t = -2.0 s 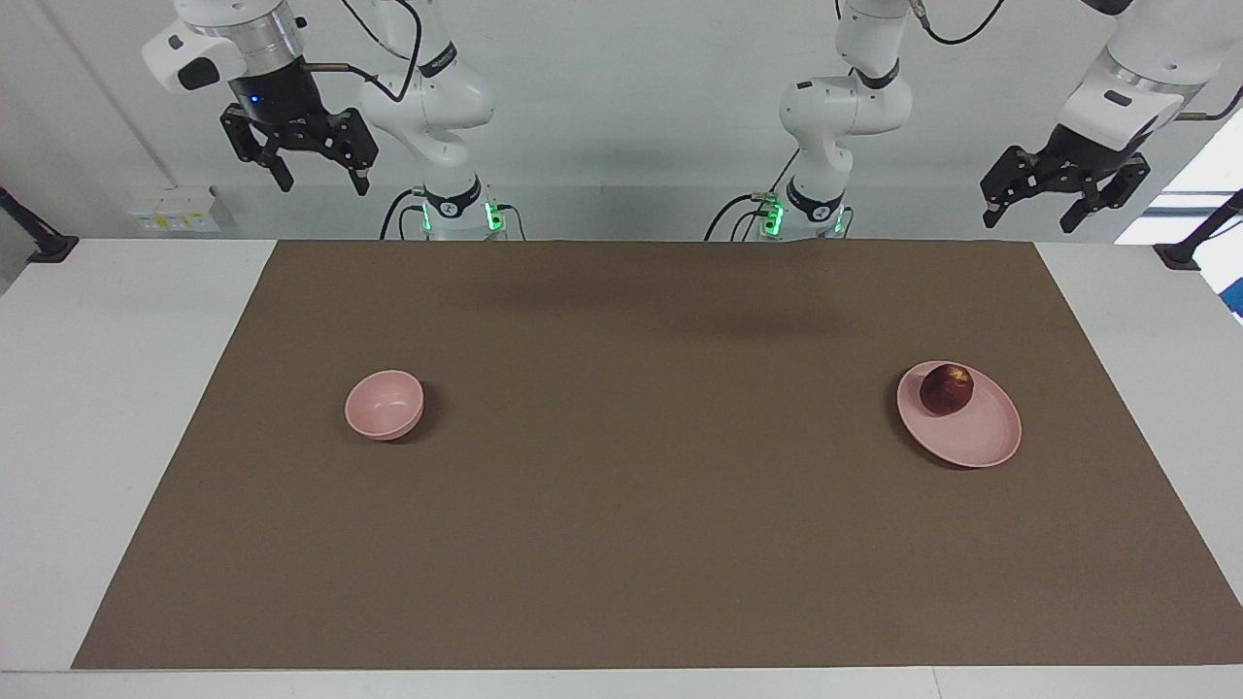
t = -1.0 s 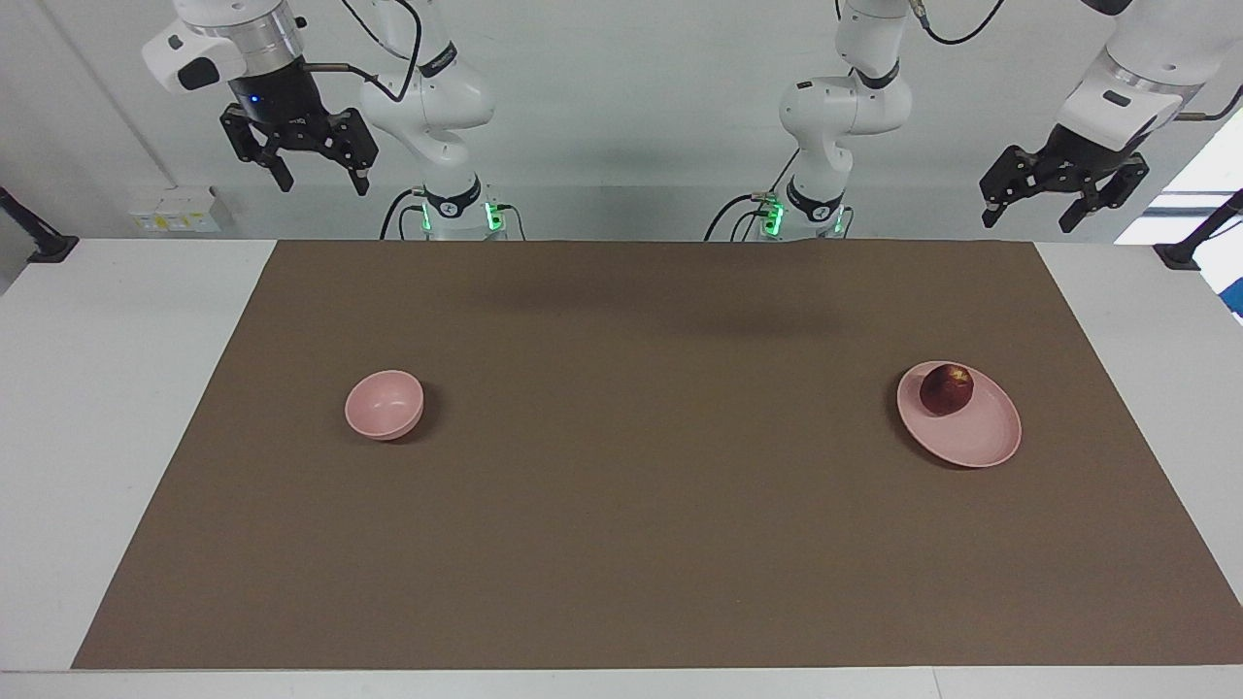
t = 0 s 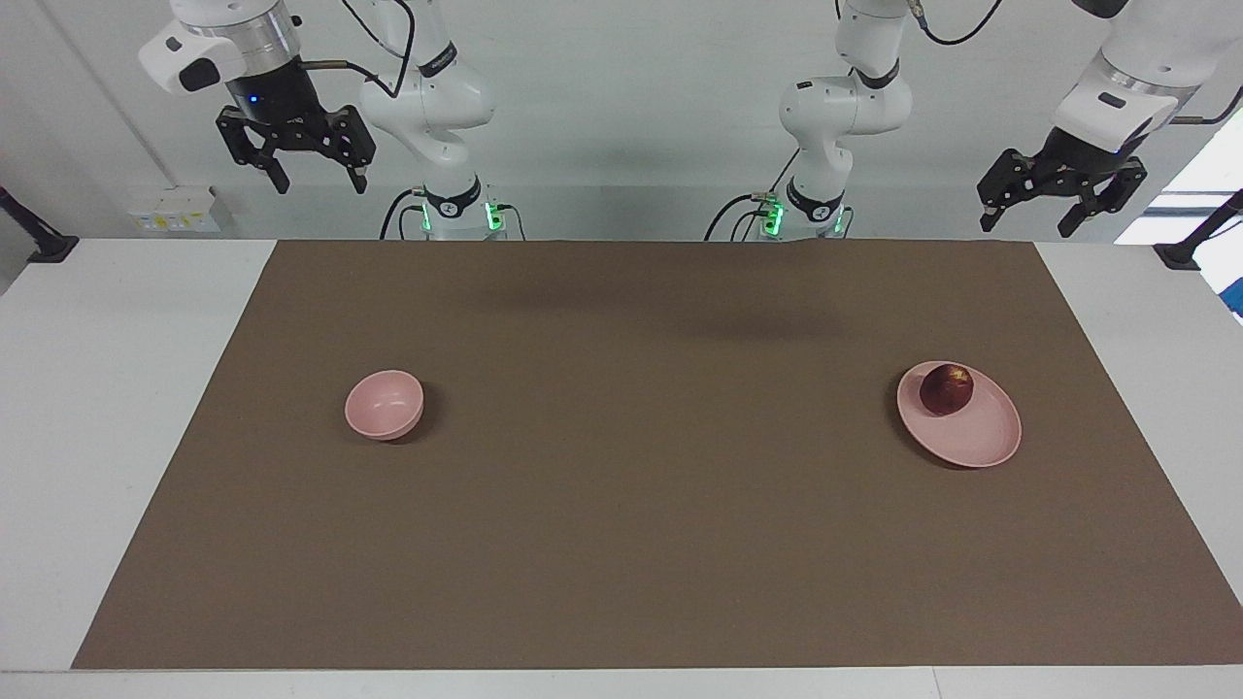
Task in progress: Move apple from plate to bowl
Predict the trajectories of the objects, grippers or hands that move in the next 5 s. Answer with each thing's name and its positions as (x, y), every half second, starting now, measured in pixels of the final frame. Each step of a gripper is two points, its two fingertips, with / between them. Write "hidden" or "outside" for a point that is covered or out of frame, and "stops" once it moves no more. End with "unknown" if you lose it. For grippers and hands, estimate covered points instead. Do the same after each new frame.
dark red apple: (946, 388) (946, 388) (946, 388) (946, 388) (946, 388) (946, 388) (949, 390) (943, 390) (887, 374) (765, 339) (685, 305)
robot's left gripper: (990, 226)/(1062, 230) (975, 269)/(1044, 278) (963, 321)/(1027, 332) (941, 361)/(1000, 374) (938, 381)/(994, 395) (932, 387)/(987, 401) (937, 392)/(975, 402) (939, 395)/(976, 405) (878, 369)/(913, 382) (751, 334)/(783, 348) (676, 301)/(704, 316)
robot's right gripper: (288, 187)/(360, 188) (286, 188)/(358, 188) (284, 188)/(357, 188) (284, 188)/(356, 188) (284, 188)/(356, 188) (284, 188)/(356, 188) (284, 188)/(356, 188) (285, 188)/(357, 189) (314, 192)/(381, 193) (395, 210)/(442, 218) (466, 224)/(492, 249)

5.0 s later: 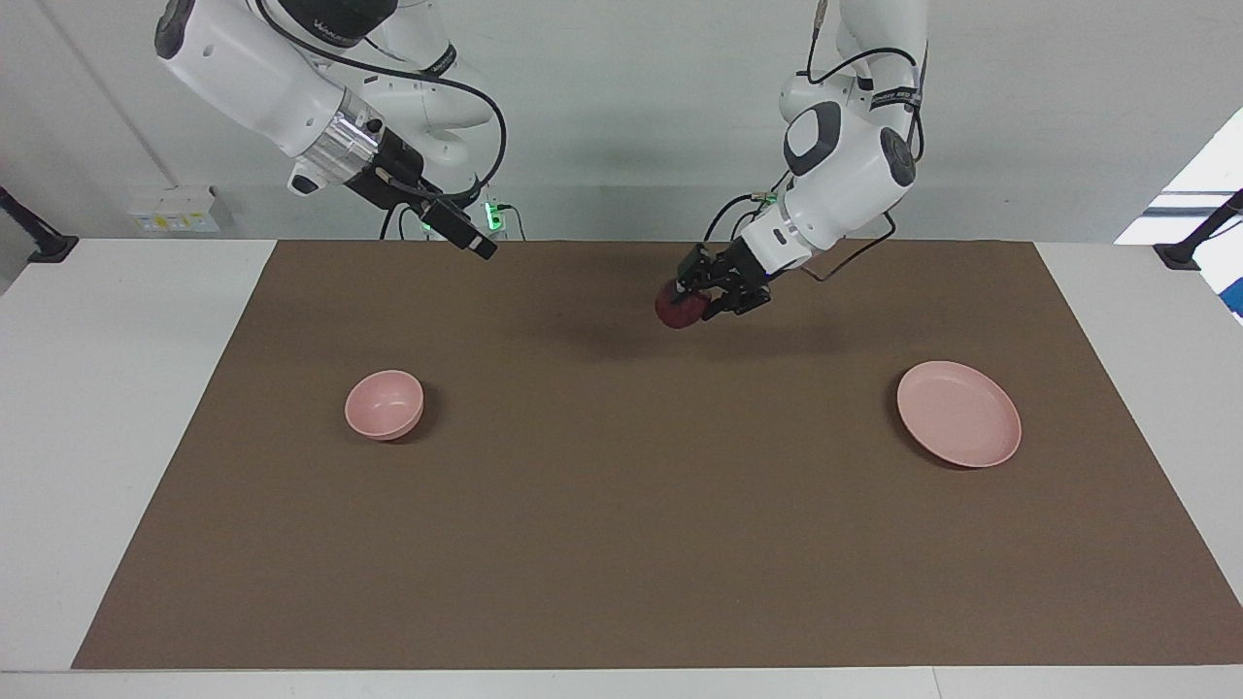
dark red apple: (680, 303) (637, 299) (622, 290) (615, 286) (615, 285) (616, 284) (616, 284) (617, 283) (619, 281) (607, 278) (570, 278)
robot's left gripper: (673, 301)/(701, 316) (632, 293)/(659, 309) (619, 286)/(644, 303) (612, 280)/(637, 298) (613, 282)/(638, 299) (612, 280)/(637, 297) (612, 280)/(638, 298) (612, 280)/(638, 298) (611, 274)/(645, 298) (615, 272)/(657, 299) (661, 289)/(705, 309)
robot's right gripper: (467, 225)/(492, 251) (501, 244)/(514, 287) (549, 271)/(563, 317) (587, 275)/(601, 321) (588, 275)/(603, 321) (603, 264)/(621, 309) (607, 269)/(621, 307) (607, 269)/(621, 307) (608, 268)/(623, 306) (608, 264)/(623, 301) (552, 255)/(570, 291)

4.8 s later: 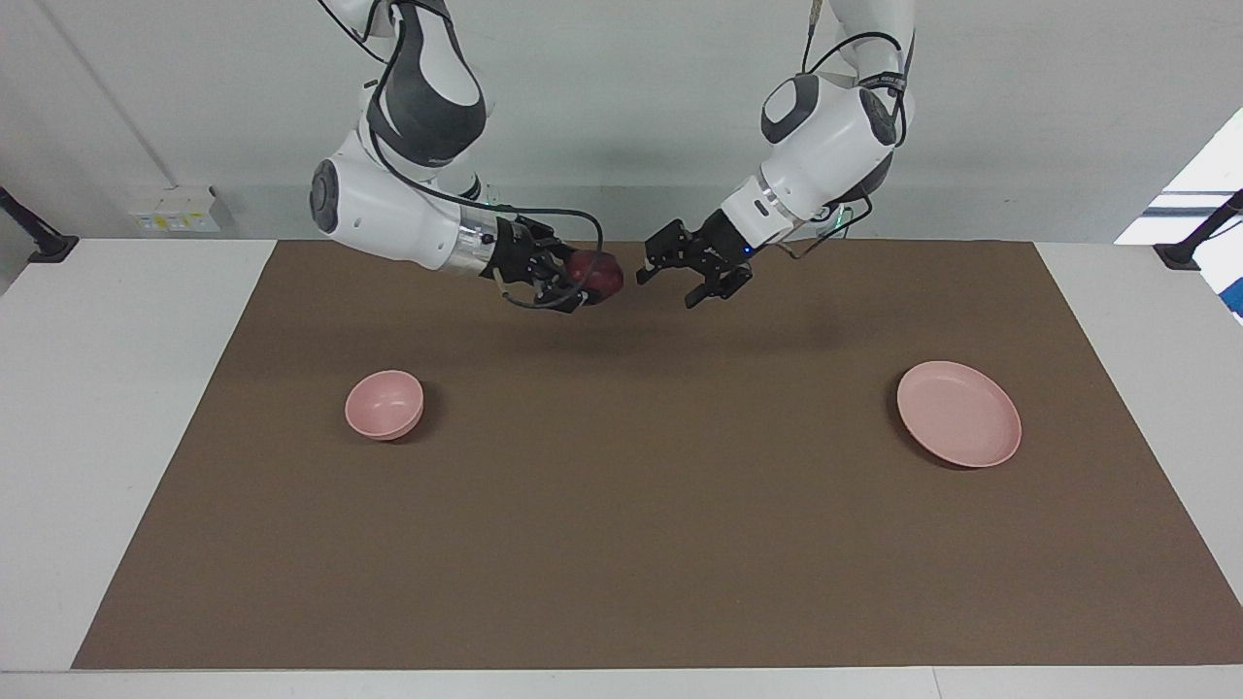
dark red apple: (594, 276) (546, 280) (476, 317) (403, 358) (372, 381) (370, 394) (375, 398) (383, 398) stops
robot's left gripper: (639, 279)/(683, 302) (672, 293)/(718, 312) (751, 318)/(807, 329) (854, 281)/(920, 291) (908, 240)/(979, 252) (940, 229)/(1010, 240) (950, 228)/(1019, 237) (951, 228)/(1021, 235) (955, 227)/(1025, 233) stops
robot's right gripper: (582, 260)/(599, 297) (537, 256)/(557, 290) (462, 313)/(495, 334) (375, 348)/(419, 362) (355, 376)/(400, 388) (348, 386)/(393, 397) (354, 388)/(398, 399) (363, 388)/(407, 400) stops

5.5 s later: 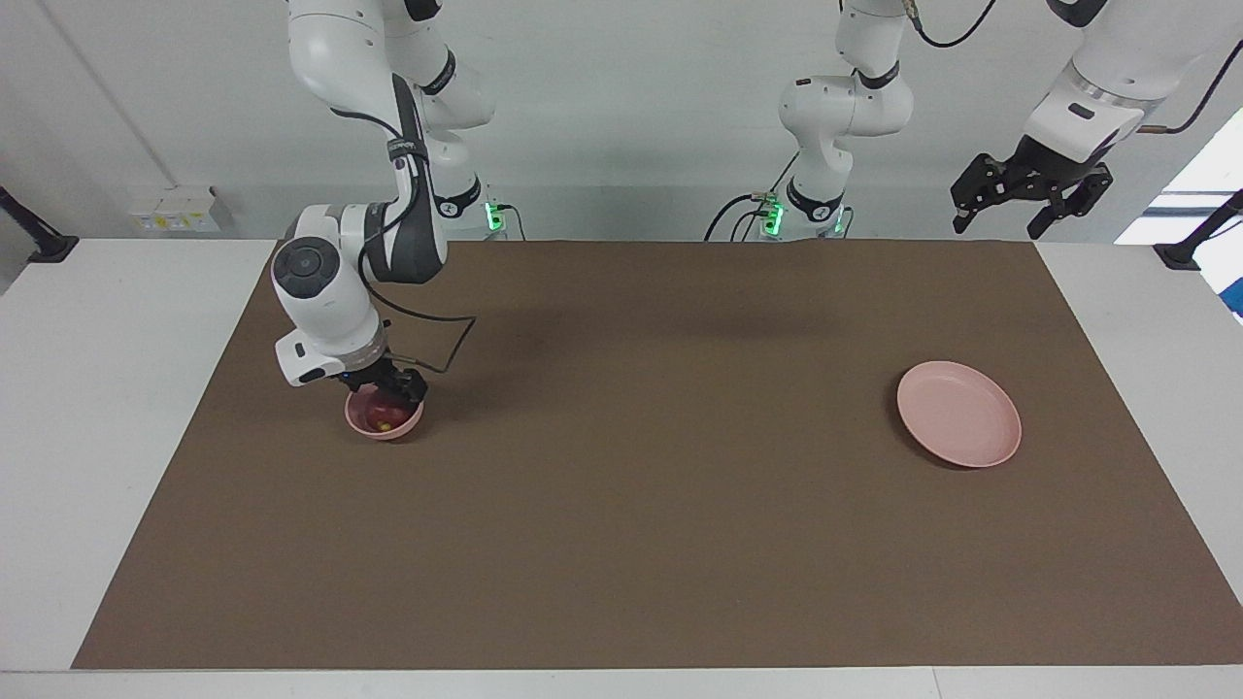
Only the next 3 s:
robot's right gripper: (358, 388)/(410, 402) (326, 358)/(385, 369) (278, 275)/(349, 283) (250, 210)/(326, 215) (263, 205)/(338, 207) stops

